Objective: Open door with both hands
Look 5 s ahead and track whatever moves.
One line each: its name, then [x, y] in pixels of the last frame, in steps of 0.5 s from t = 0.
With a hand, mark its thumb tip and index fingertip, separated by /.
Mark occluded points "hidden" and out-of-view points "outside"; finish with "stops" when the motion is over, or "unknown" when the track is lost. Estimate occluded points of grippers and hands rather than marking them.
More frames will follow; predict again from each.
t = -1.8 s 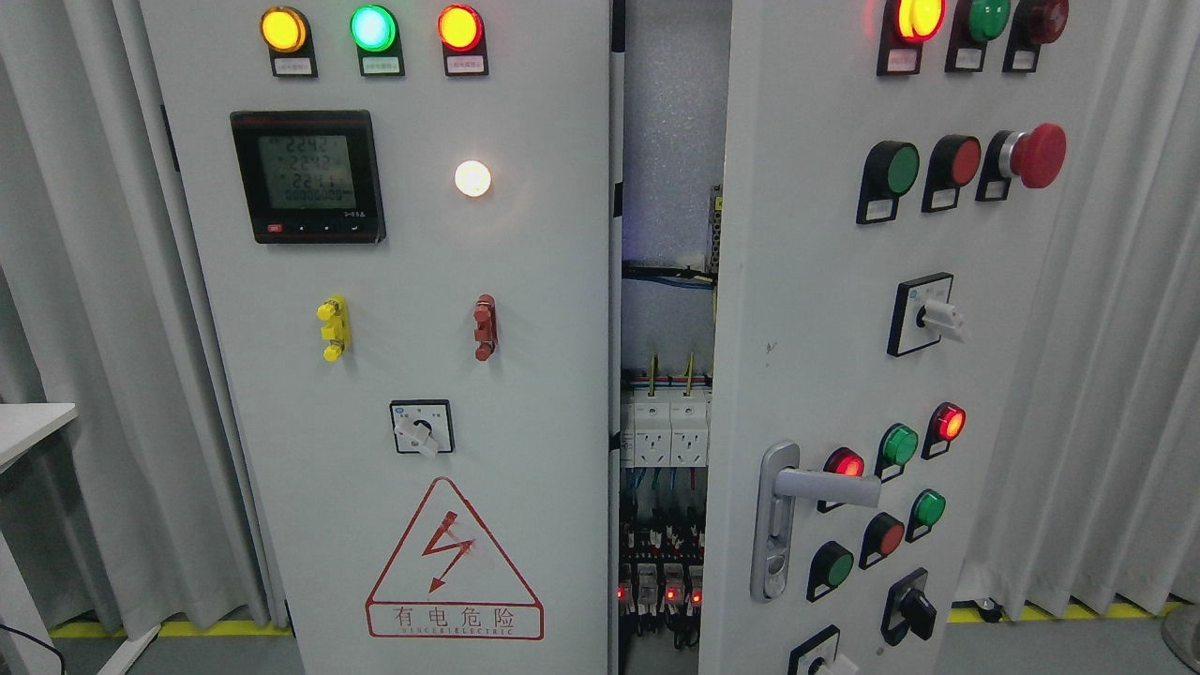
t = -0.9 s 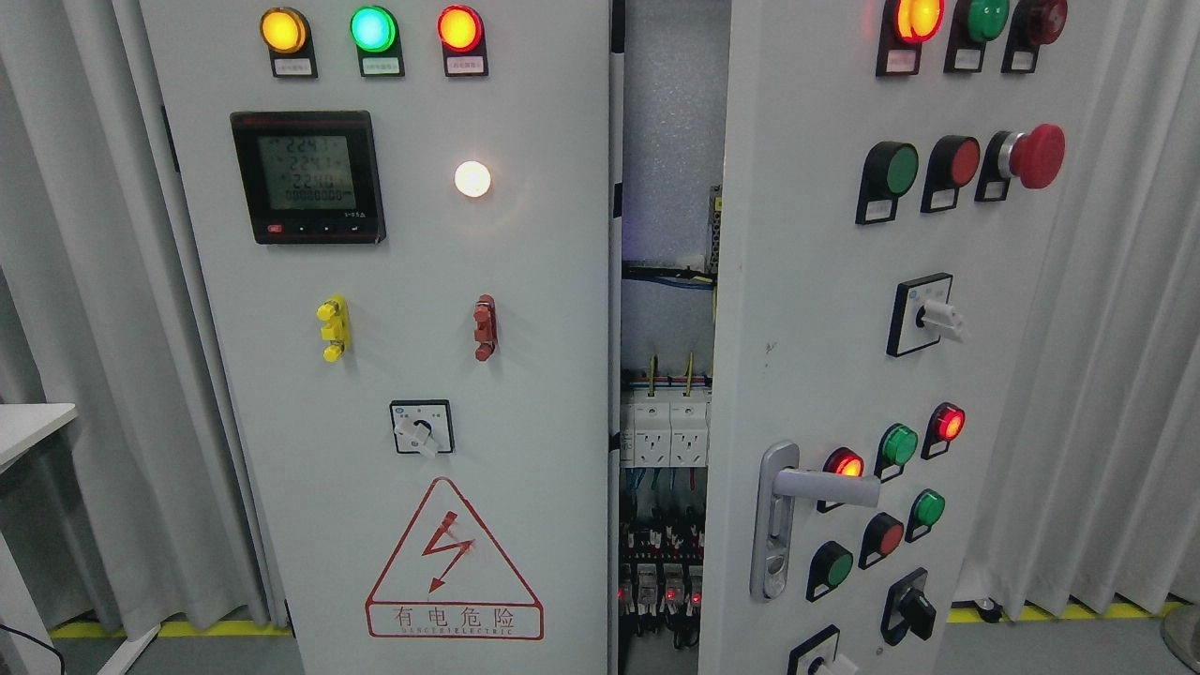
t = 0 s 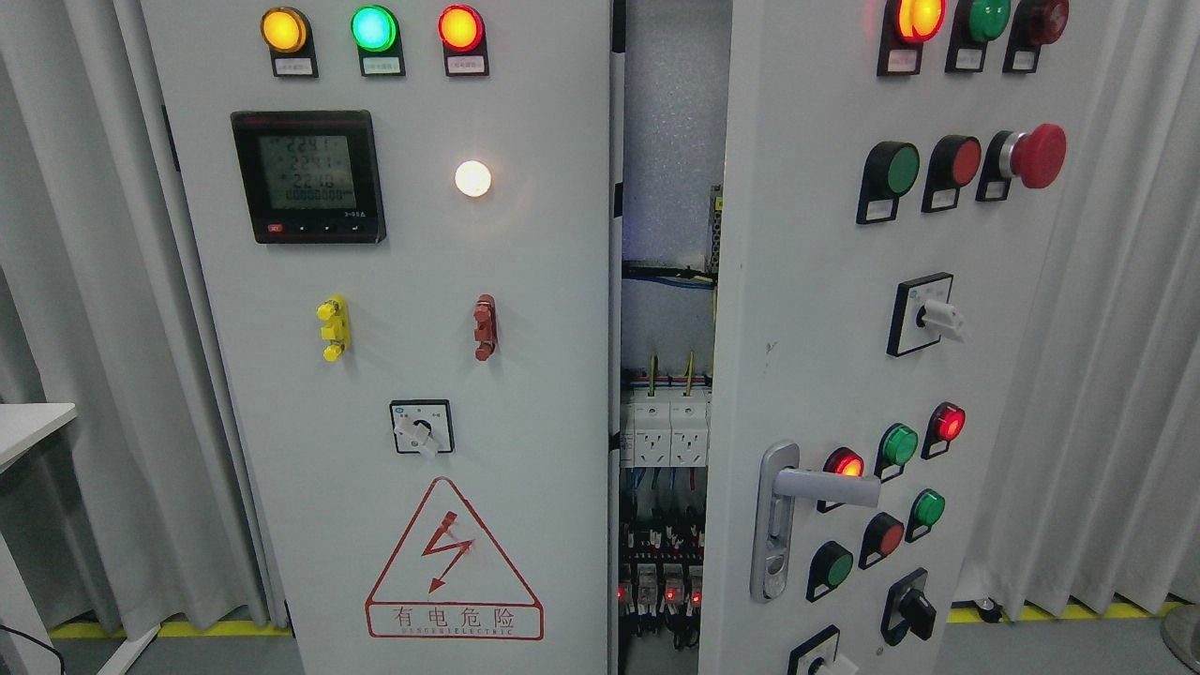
grey cabinet door with handle and buttons: [881, 323] [881, 323] [881, 323] [881, 323] [881, 323] [881, 323] [881, 323] [881, 323] [881, 323] [894, 323] [928, 323]
left robot hand: outside outside outside [471, 593]/[576, 602] [465, 452]/[585, 464] [502, 372]/[629, 389] [539, 292]/[673, 314] [575, 213]/[718, 239] [609, 225]/[746, 259] [659, 229]/[791, 271] [733, 220]/[862, 270]

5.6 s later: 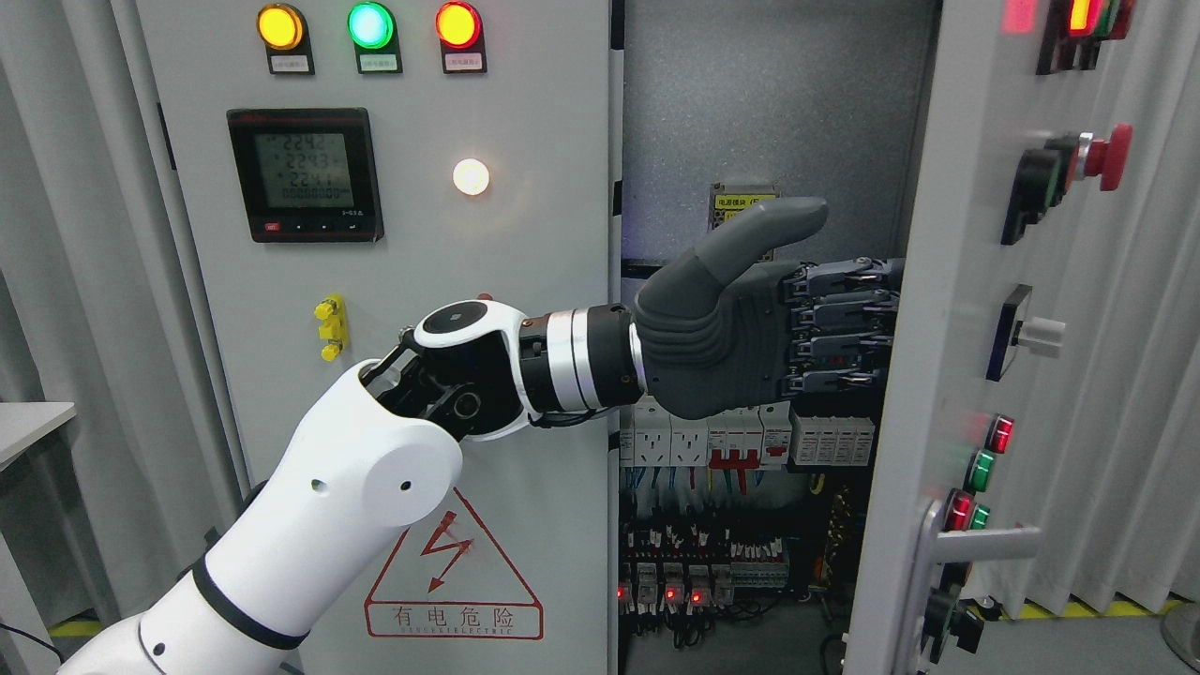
grey cabinet door with handle and buttons: [969, 323] [1046, 332] [1086, 345] [1093, 348] [1100, 351] [1104, 353] stops
left robot hand: [823, 210]/[949, 268] [932, 199]/[1069, 268] [1027, 193]/[1174, 272] [1096, 195]/[1185, 275] [1165, 198]/[1196, 278] [1194, 201]/[1198, 285] [1197, 205]/[1198, 293] [1198, 209]/[1198, 302] [1198, 201]/[1198, 296] [1198, 190]/[1198, 287] [1198, 173]/[1198, 272]

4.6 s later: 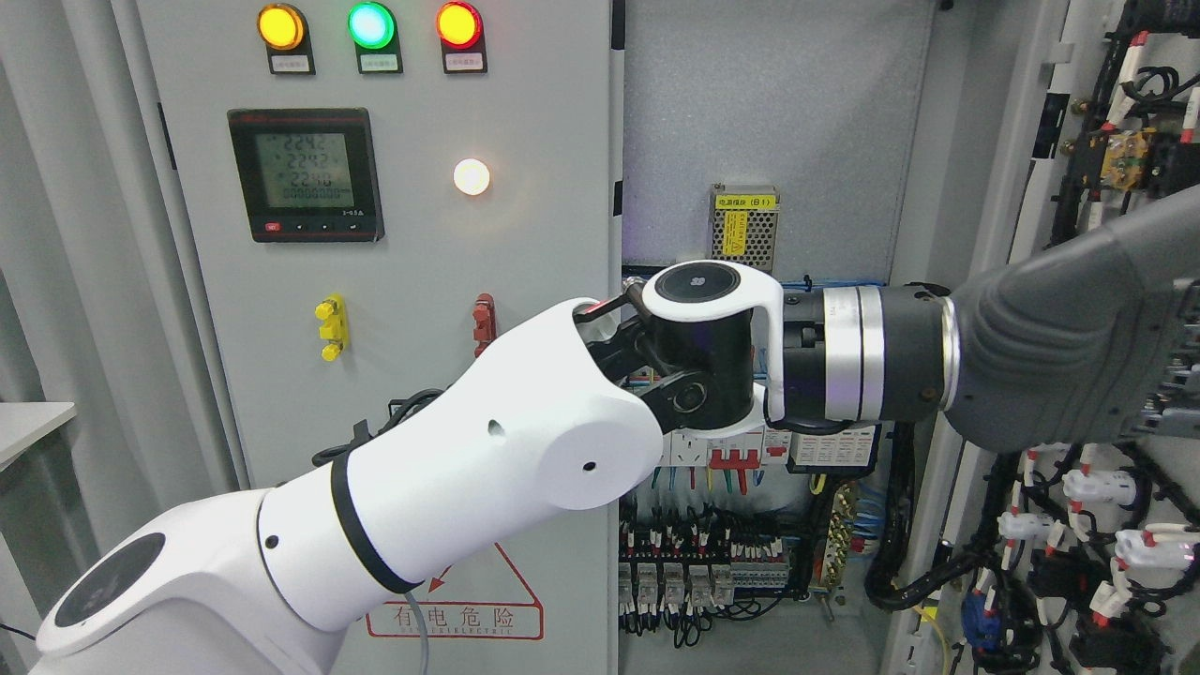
robot's left hand: outside outside [1025, 426] [800, 661] outside outside outside outside outside outside outside
robot's right hand: outside outside outside outside outside outside outside outside outside outside [741, 654]

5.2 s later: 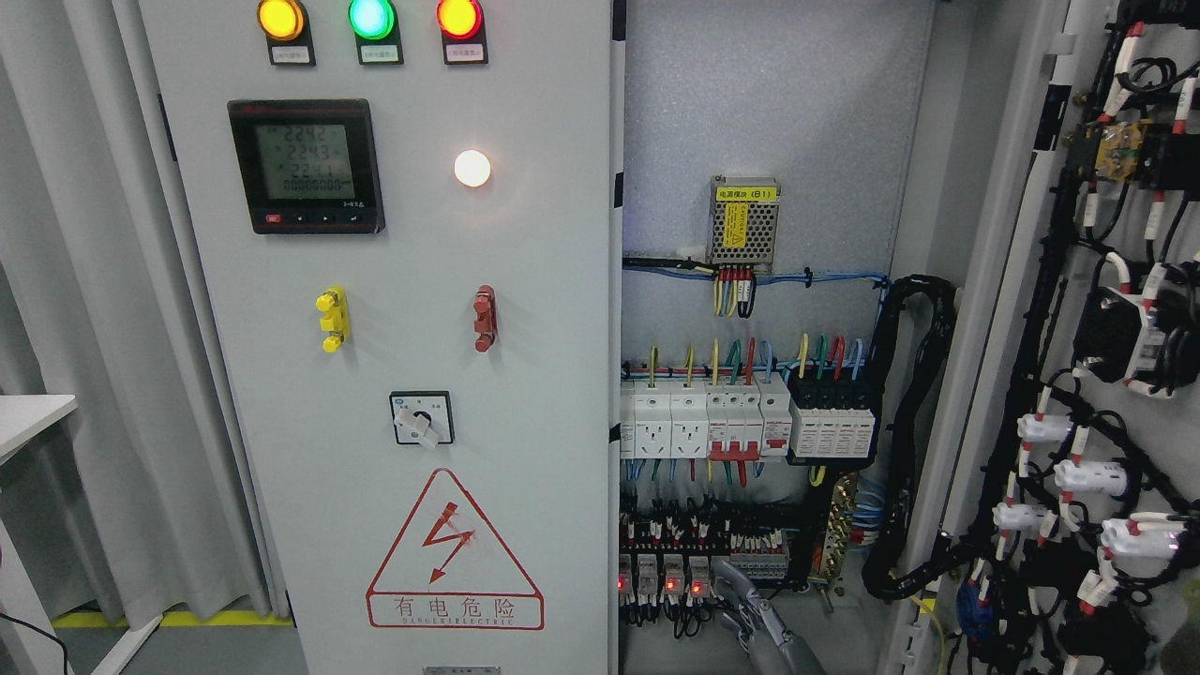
right robot hand: [759, 636]/[716, 562] [751, 545]/[707, 474] [743, 463]/[699, 404] [727, 398]/[677, 360] [701, 367]/[646, 341] [679, 348]/[617, 327] [669, 343]/[604, 328] [663, 341]/[597, 332] [670, 338]/[600, 331] [680, 336]/[603, 327] [689, 337]/[608, 327]

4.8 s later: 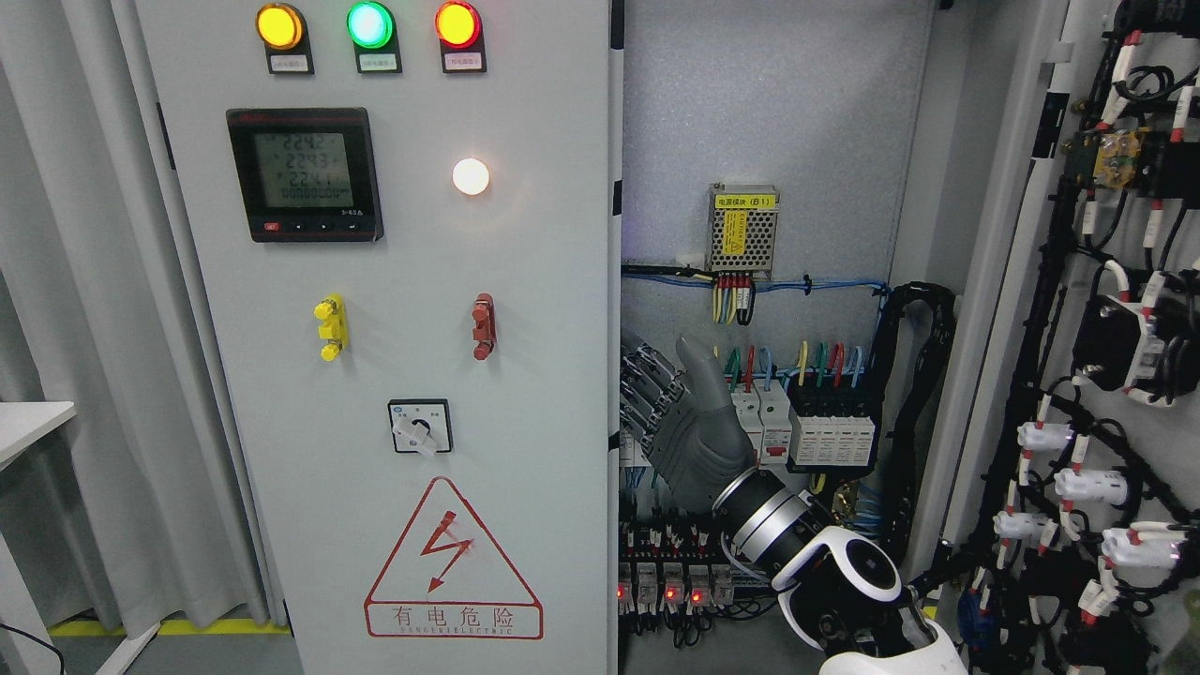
grey cabinet door with meter and warning sign: [414, 321] [414, 321] [413, 321] [412, 321] [409, 321] [377, 317] [265, 315] [178, 318] [142, 319] stops
right robot hand: [684, 337]/[606, 328] [696, 337]/[611, 326] [697, 337]/[611, 327] [698, 337]/[610, 328] [699, 337]/[609, 328] [712, 339]/[617, 324] [696, 354]/[596, 334] [616, 388]/[508, 368] [521, 454]/[403, 439] [438, 532]/[308, 522] [384, 585]/[245, 584]

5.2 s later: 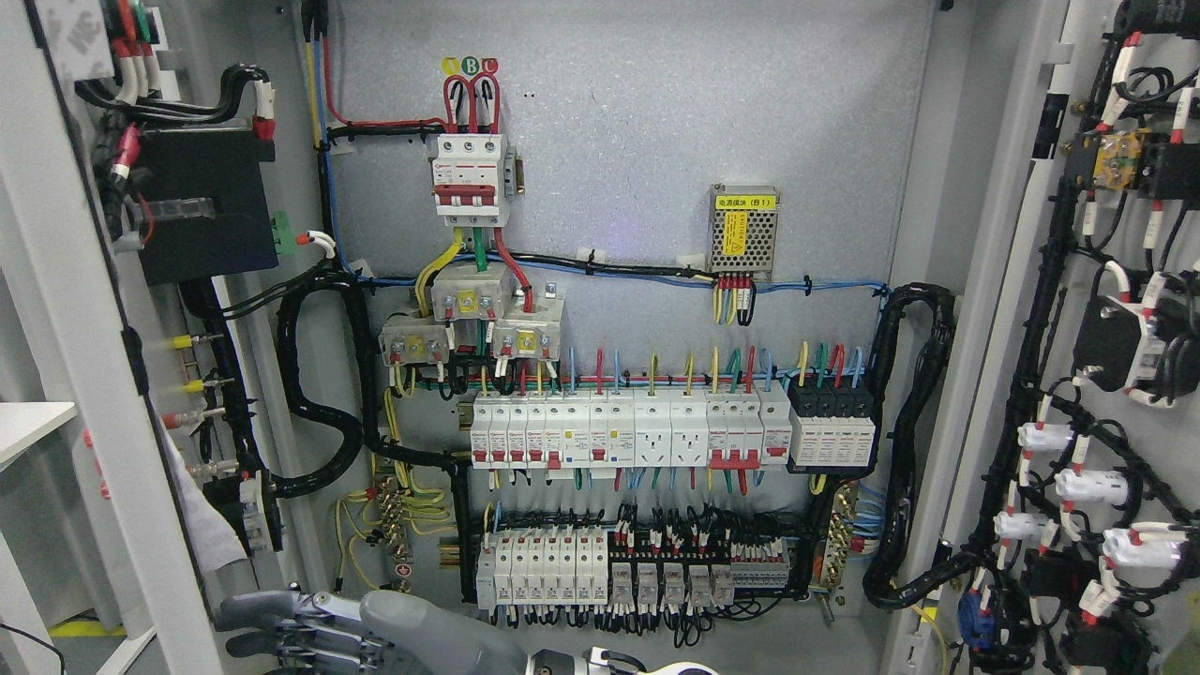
grey cabinet door with meter and warning sign: [142, 319] [127, 326] [116, 339] [110, 349] [105, 355] [102, 357] stops
right robot hand: [366, 602]/[223, 606] [324, 634]/[172, 645] [287, 651]/[146, 654] [258, 660]/[114, 663] outside outside [225, 673]/[86, 673] [214, 655]/[83, 658] [197, 642]/[74, 646] [177, 642]/[52, 651] [163, 645]/[36, 658]

